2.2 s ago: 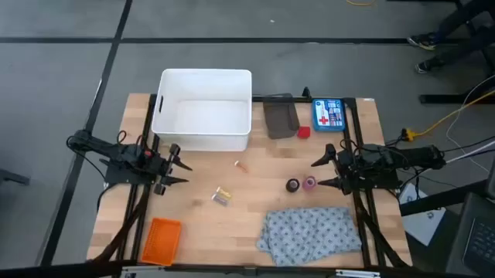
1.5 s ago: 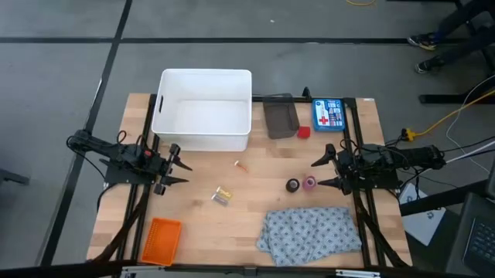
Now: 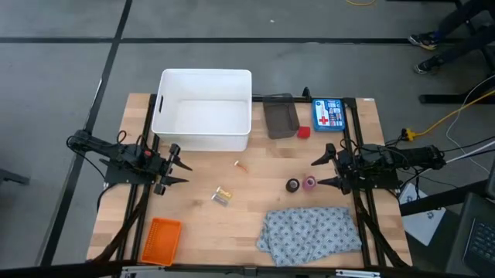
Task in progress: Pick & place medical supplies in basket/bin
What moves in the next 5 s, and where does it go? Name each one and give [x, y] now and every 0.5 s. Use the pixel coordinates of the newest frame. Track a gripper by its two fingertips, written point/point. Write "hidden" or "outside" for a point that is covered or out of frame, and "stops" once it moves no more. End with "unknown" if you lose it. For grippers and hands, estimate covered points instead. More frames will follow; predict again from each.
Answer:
robot's left gripper: [193, 172]/[190, 182] [193, 172]/[190, 182] [193, 163]/[192, 173] [193, 160]/[191, 170] [193, 161]/[191, 170] [194, 158]/[192, 167] [202, 166]/[201, 175] [216, 174]/[215, 184] [221, 185]/[218, 194] stops
robot's right gripper: [317, 182]/[311, 165] [313, 164]/[313, 149] [316, 142]/[322, 129] [328, 122]/[340, 117] [326, 124]/[338, 117] [322, 129]/[330, 122] [315, 138]/[321, 127] stops

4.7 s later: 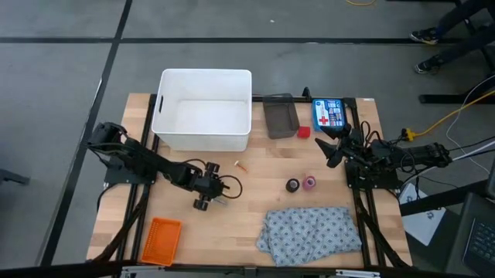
yellow pill bottle with white cap: hidden hidden [221, 194] hidden hidden hidden hidden [154, 219] [157, 227] stops
robot's left gripper: [220, 186]/[217, 195] [223, 187]/[220, 195] [222, 188]/[220, 195] [220, 188]/[218, 193] [210, 179]/[208, 184] [177, 183]/[176, 189] [154, 204]/[154, 210] [147, 215]/[149, 221] [151, 224]/[153, 229] [153, 219]/[155, 225] [153, 219]/[155, 225]

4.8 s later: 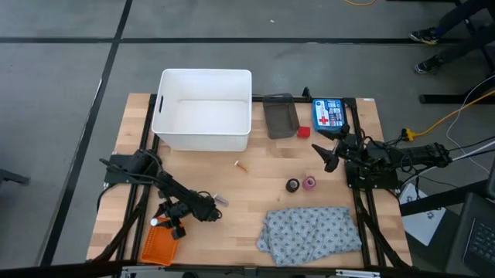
robot's left gripper: [153, 219]/[155, 224] [153, 220]/[155, 226] [153, 218]/[155, 227] [154, 217]/[156, 226] [160, 217]/[163, 226] [170, 238]/[171, 238] [170, 238]/[170, 238] [163, 238]/[163, 238] [165, 239]/[165, 239] [162, 237]/[162, 237] [163, 234]/[163, 234]

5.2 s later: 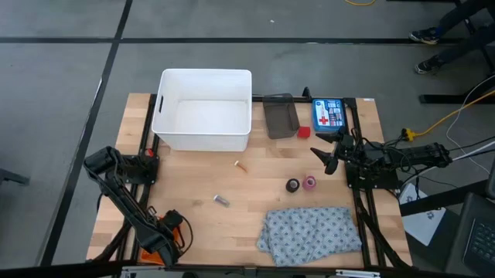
robot's left gripper: [161, 231]/[161, 231] [160, 231]/[160, 231] [162, 239]/[162, 239] [168, 243]/[168, 243] [194, 223]/[194, 225] [215, 185]/[213, 195] [218, 189]/[213, 200] [221, 191]/[216, 202] [219, 193]/[214, 203] stops

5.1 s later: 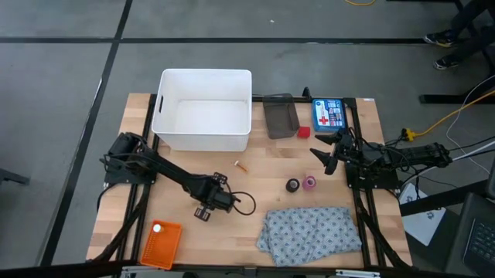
robot's left gripper: [218, 196]/[216, 201] [216, 195]/[214, 200] [201, 197]/[199, 202] [212, 204]/[210, 209] [213, 201]/[211, 208] [216, 198]/[213, 207] [217, 193]/[215, 203] [216, 184]/[215, 195] [215, 187]/[215, 198] [210, 188]/[210, 199] [211, 188]/[211, 198]
robot's right gripper: [310, 149]/[315, 137] [310, 149]/[315, 137] [310, 149]/[315, 137] [310, 149]/[315, 137] [310, 149]/[315, 137] [310, 149]/[315, 137] [310, 159]/[310, 146] [294, 165]/[296, 153] [261, 170]/[265, 158] [250, 169]/[256, 158] [246, 171]/[251, 160]

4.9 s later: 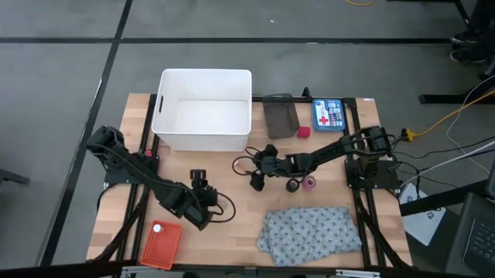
thin orange tube with white cap: [241, 166] [241, 166] [241, 166] [241, 166] [240, 170] [232, 181] [222, 192] [218, 199] stops
robot's right gripper: [246, 171]/[251, 160] [246, 172]/[252, 161] [243, 172]/[249, 162] [245, 170]/[247, 165] [245, 173]/[247, 168] [232, 186]/[233, 182] [225, 196]/[225, 191] [222, 199]/[221, 194] stops

